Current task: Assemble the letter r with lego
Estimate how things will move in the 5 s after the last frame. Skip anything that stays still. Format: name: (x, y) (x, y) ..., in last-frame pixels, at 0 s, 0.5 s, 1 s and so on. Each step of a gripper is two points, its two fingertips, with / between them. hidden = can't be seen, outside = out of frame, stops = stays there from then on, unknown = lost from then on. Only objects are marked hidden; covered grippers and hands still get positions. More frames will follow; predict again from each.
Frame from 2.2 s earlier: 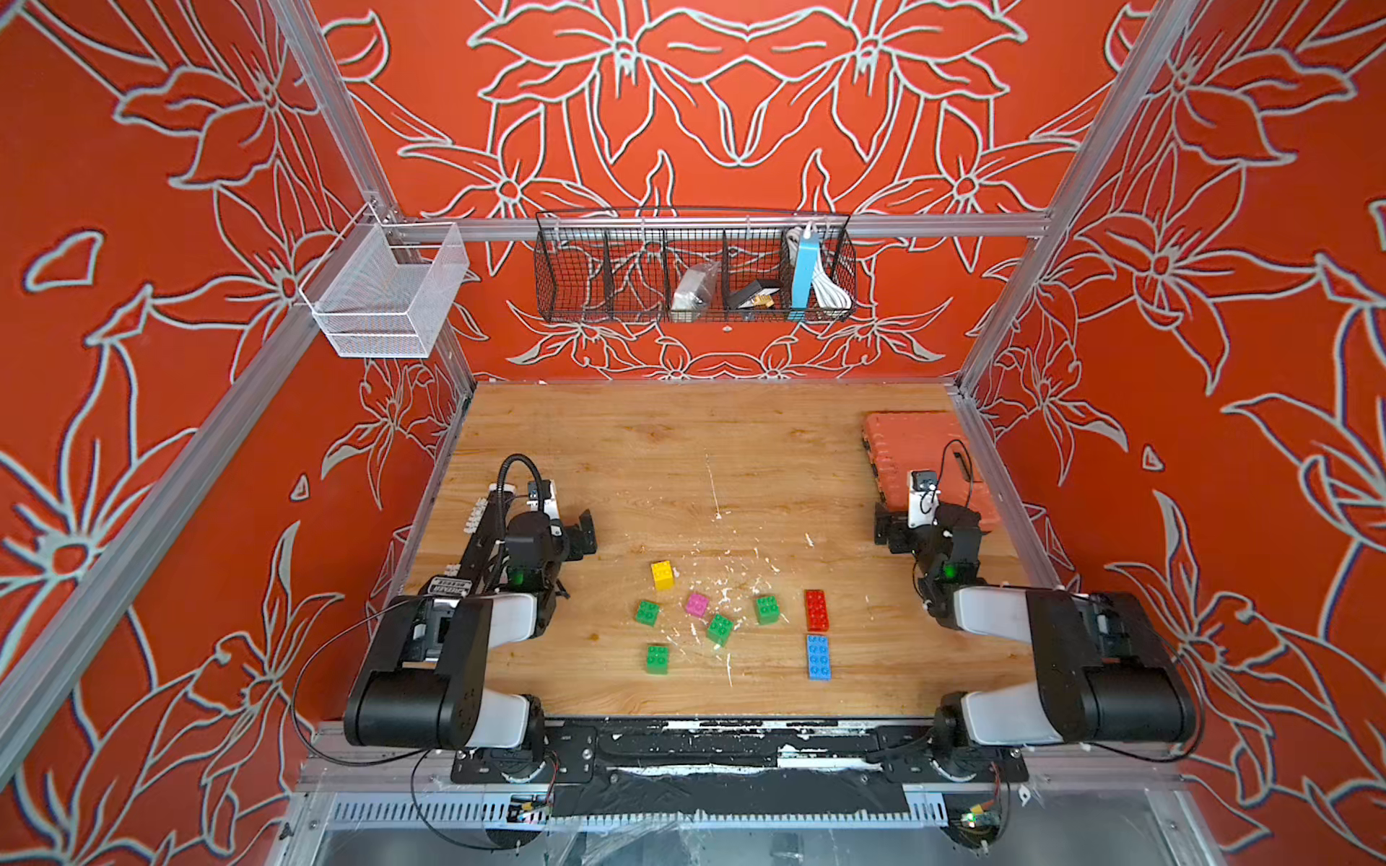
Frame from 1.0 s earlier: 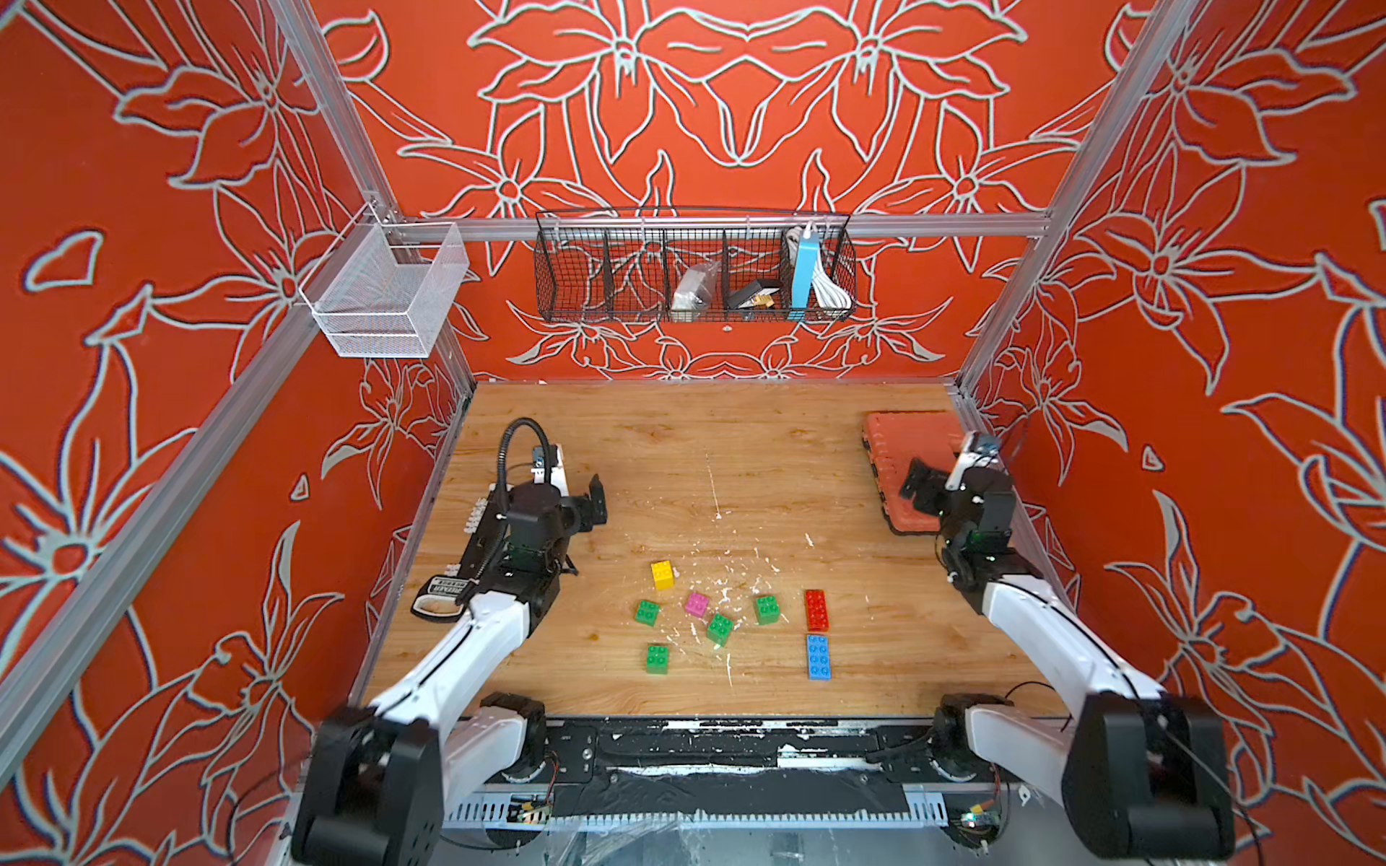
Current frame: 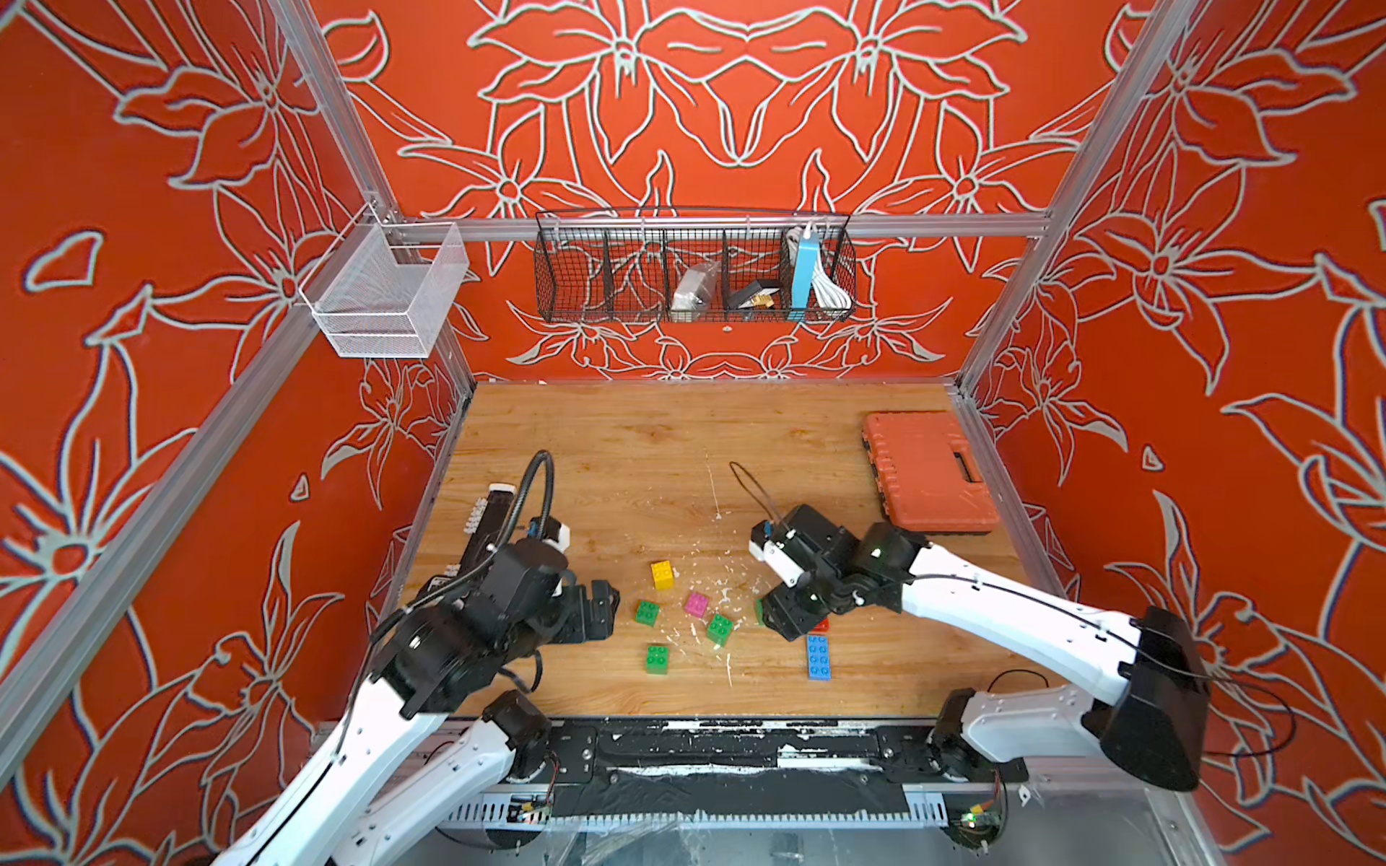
robot's left gripper: (557, 600)/(617, 597) (557, 608)/(614, 607) (558, 608)/(615, 607) (557, 615)/(614, 610) (566, 624)/(623, 616) (600, 636)/(658, 646) (594, 624)/(652, 635) stops
robot's right gripper: (766, 619)/(795, 596) (723, 639)/(744, 611) (708, 643)/(728, 615) (711, 638)/(727, 615) (721, 630)/(732, 616) (775, 587)/(790, 579) (771, 597)/(786, 589) (762, 598)/(778, 592) stops

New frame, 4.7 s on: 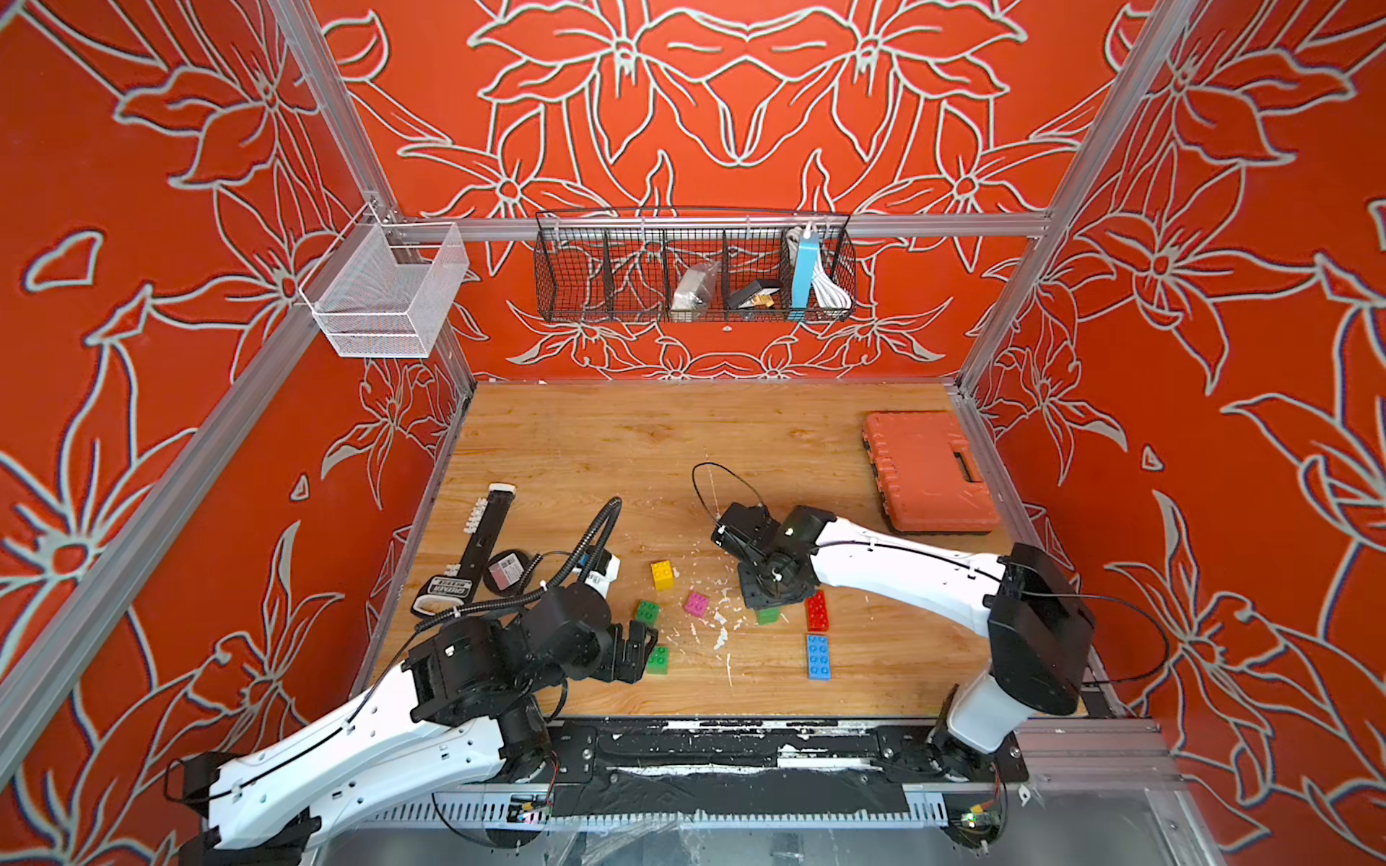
small green lego brick: (767, 608) hidden hidden hidden hidden hidden (769, 578) stops
robot's right gripper: (759, 596)/(776, 593) (760, 599)/(776, 596) (761, 601)/(777, 598) (759, 608)/(775, 604) (765, 612)/(782, 609) (760, 611)/(777, 607) (766, 567)/(782, 562) (751, 560)/(765, 554) (748, 565)/(776, 555) (745, 564)/(783, 549) (778, 547)/(823, 537)

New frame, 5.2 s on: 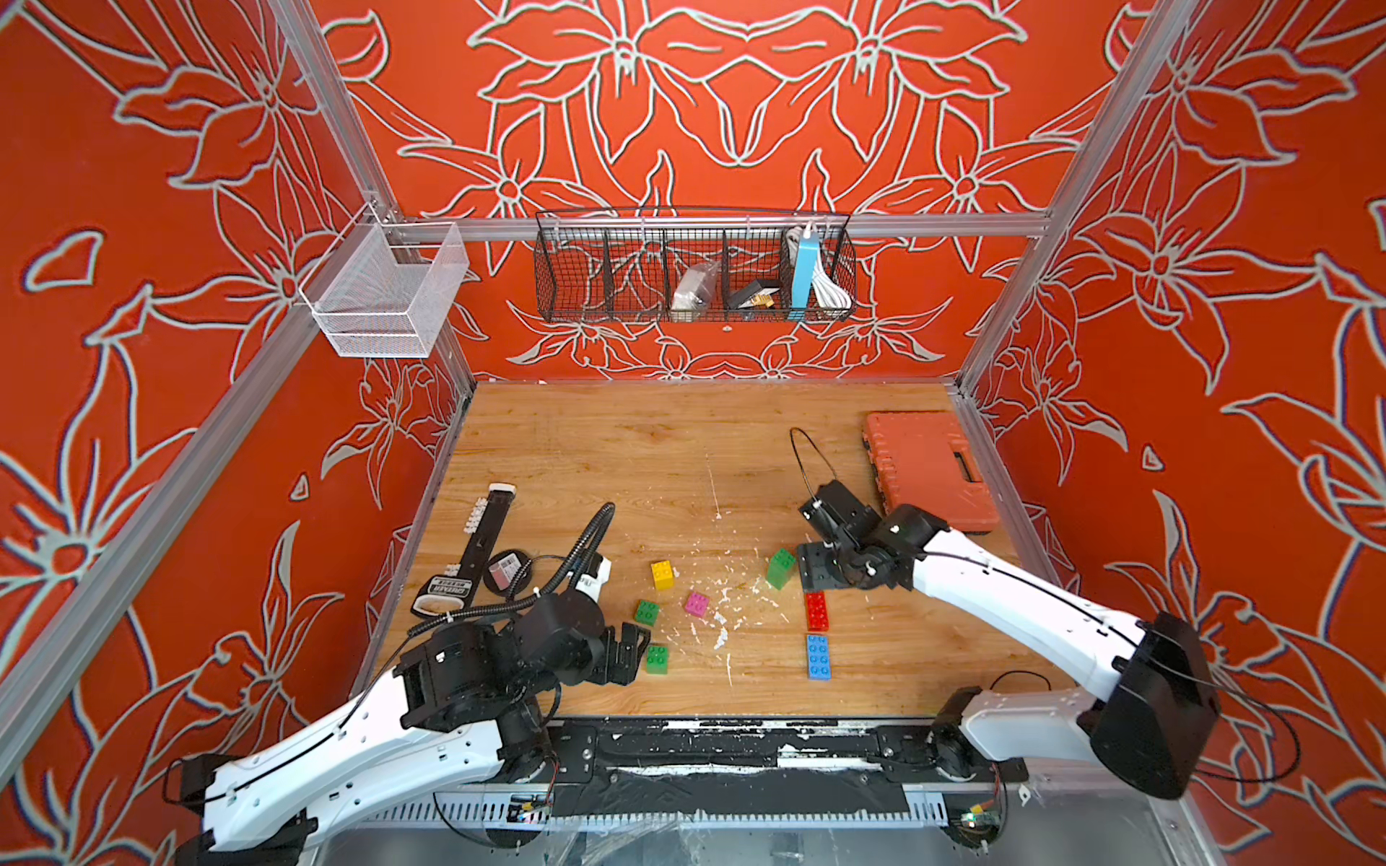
long red lego brick: (816, 611) (818, 611) (820, 611) (809, 608) (752, 596) (701, 589) (682, 599) stops
robot's left gripper: (591, 624)/(648, 636) (592, 621)/(649, 635) (591, 622)/(649, 636) (590, 623)/(648, 637) (580, 622)/(640, 636) (556, 630)/(616, 640) stops
robot's right gripper: (803, 573)/(847, 569) (807, 627)/(843, 625) (810, 612)/(828, 611) (820, 617)/(838, 616) (802, 594)/(818, 590) (698, 600)/(707, 587) (684, 612)/(689, 596) (682, 605)/(687, 589) stops

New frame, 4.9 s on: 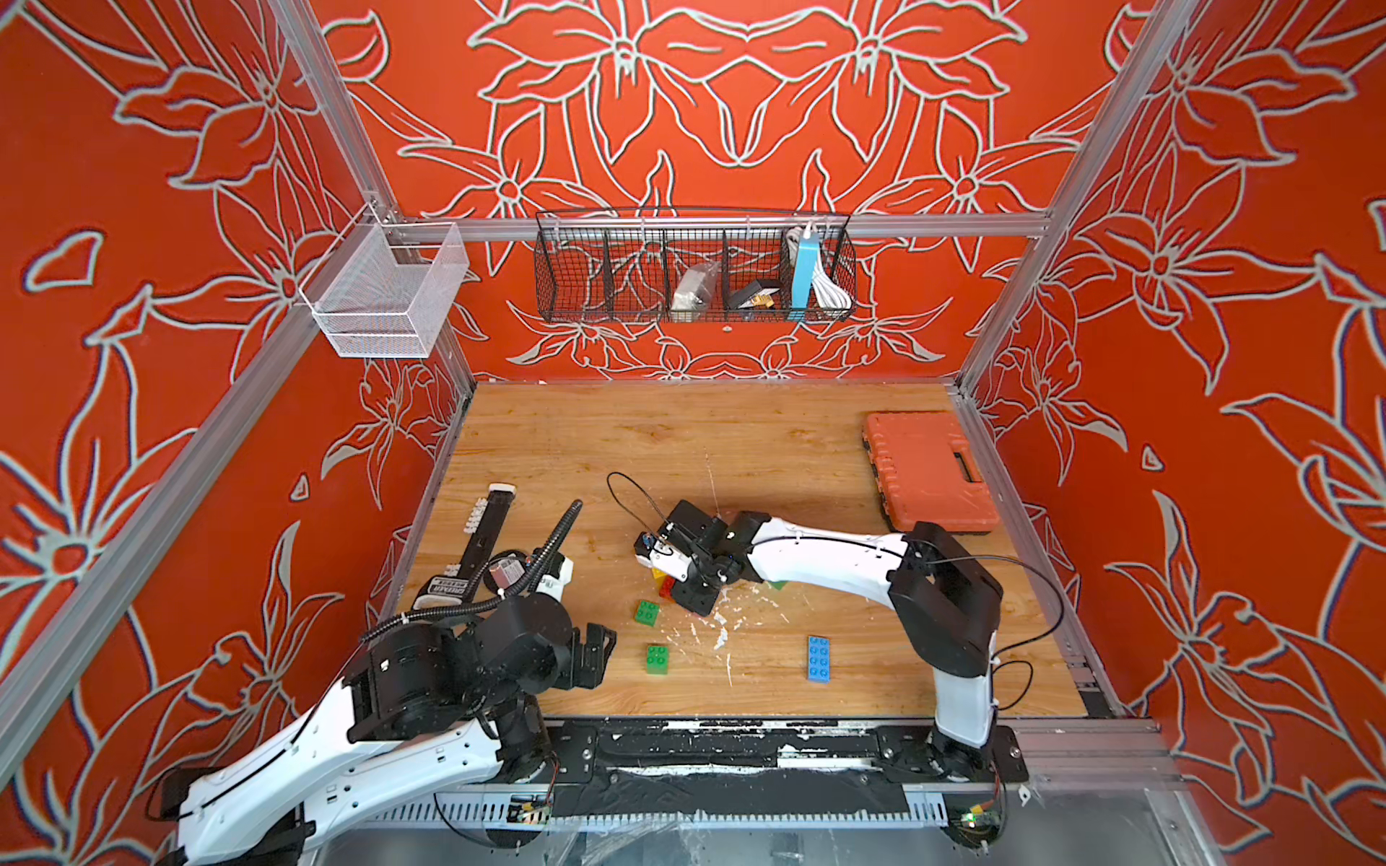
long red lego brick: (678, 591) (678, 589) (712, 579) (796, 552) (805, 566) (798, 563) stops
robot's left gripper: (554, 629)/(614, 638) (554, 629)/(615, 638) (558, 627)/(619, 636) (622, 597)/(682, 611) (694, 562)/(730, 548) (730, 556)/(747, 545) (748, 548)/(755, 541) (770, 547)/(770, 546) (781, 550)/(782, 549) stops
robot's right gripper: (680, 601)/(687, 586) (680, 599)/(688, 584) (702, 589)/(711, 574) (796, 562)/(808, 548) (807, 577)/(818, 563) (798, 573)/(808, 560) stops

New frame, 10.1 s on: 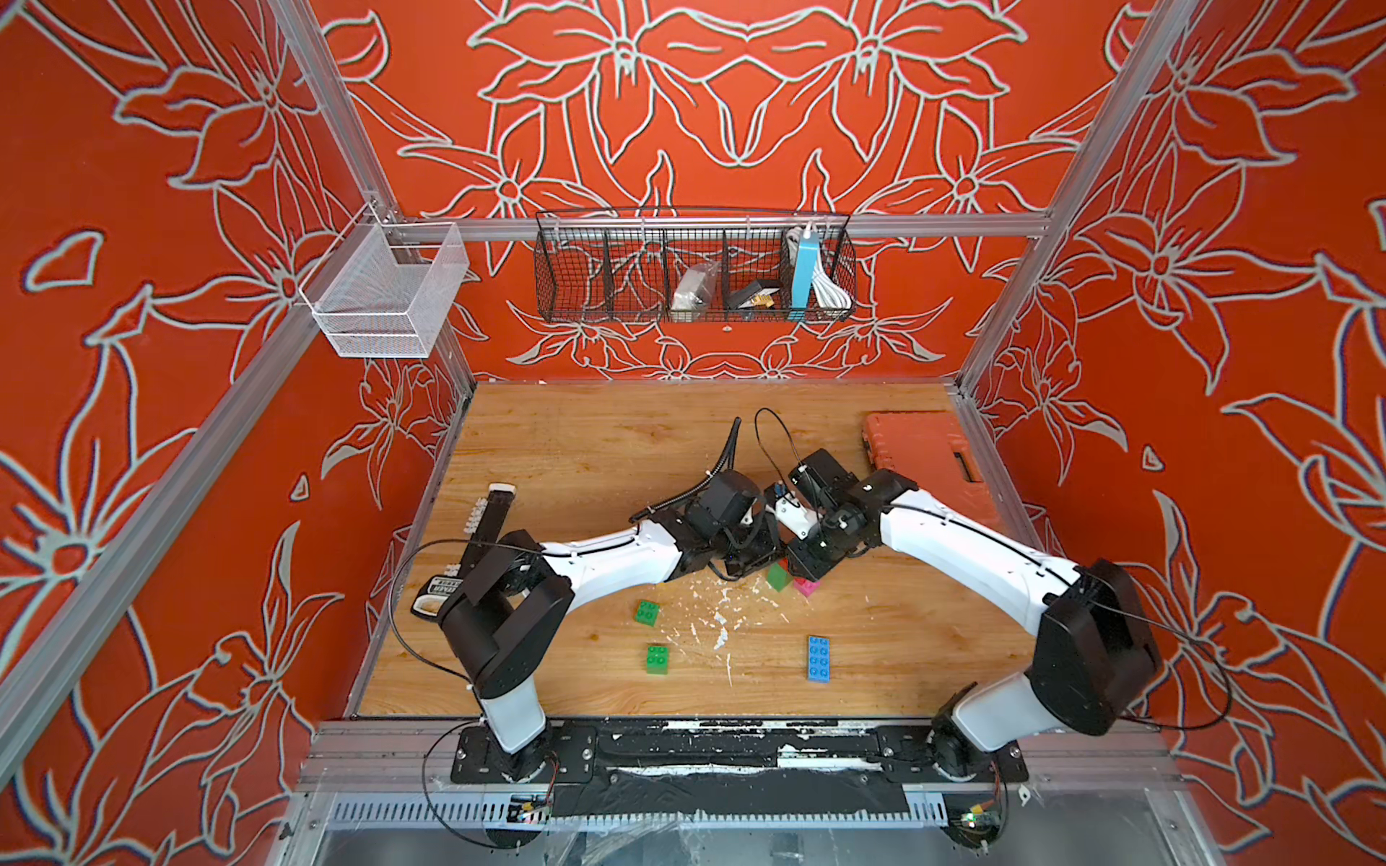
small green lego brick: hidden hidden hidden hidden hidden hidden hidden hidden (762, 559) (750, 553) (736, 535)
small green lego brick: (777, 576) (777, 576) (777, 576) (777, 576) (777, 576) hidden hidden hidden (759, 568) (742, 562) (719, 543)
long red lego brick: (790, 561) (790, 562) (790, 563) (790, 563) (790, 563) (789, 562) (787, 560) (786, 559) (781, 558) (768, 550) (756, 535)
small pink lego brick: (806, 585) (805, 585) (804, 585) (803, 585) (803, 585) (800, 581) (794, 575) (791, 572) (787, 572) (773, 568) (756, 554)
robot's left gripper: (786, 555)/(787, 554) (785, 555)/(786, 555) (784, 556)/(786, 555) (785, 556)/(786, 555) (786, 555)/(787, 555) (784, 556)/(785, 555) (753, 575)/(778, 565) (730, 573)/(757, 565) (682, 588)/(709, 578) (655, 590)/(681, 579) (647, 588)/(673, 577)
robot's right gripper: (790, 572)/(802, 562) (789, 571)/(800, 561) (783, 572)/(798, 559) (781, 569)/(797, 555) (781, 573)/(798, 559) (781, 574)/(796, 563) (778, 567)/(791, 557) (762, 551)/(780, 538) (759, 551)/(772, 541) (752, 542)/(764, 540) (740, 523)/(749, 528)

